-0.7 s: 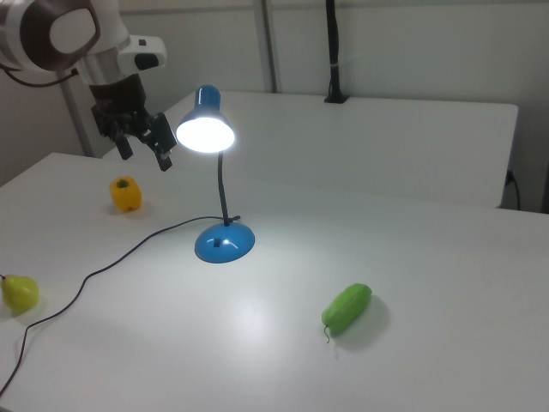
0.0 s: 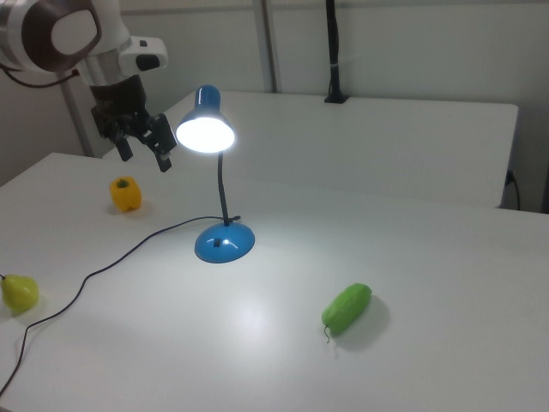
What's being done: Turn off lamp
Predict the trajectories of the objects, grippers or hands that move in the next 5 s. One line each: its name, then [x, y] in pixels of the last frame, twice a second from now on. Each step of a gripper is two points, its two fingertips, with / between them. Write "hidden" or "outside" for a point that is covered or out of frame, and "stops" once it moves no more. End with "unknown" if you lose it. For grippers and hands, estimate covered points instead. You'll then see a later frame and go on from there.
gripper: [172, 169]/[138, 161] [156, 171]/[153, 171] [155, 185]/[155, 185] [182, 218]/[181, 218] [204, 235]/[203, 235] [220, 237]/[220, 237] [224, 241]/[224, 241] [225, 246]/[225, 246] [223, 251]/[222, 251] [190, 246]/[189, 246] [144, 209]/[114, 206]

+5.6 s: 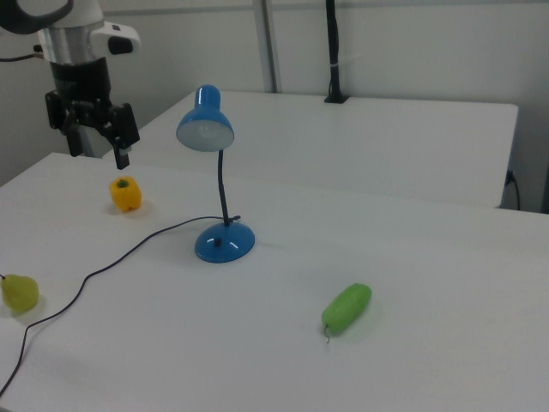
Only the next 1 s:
gripper: [129, 167]/[89, 158] [156, 155]/[120, 144] [148, 164]/[112, 154]

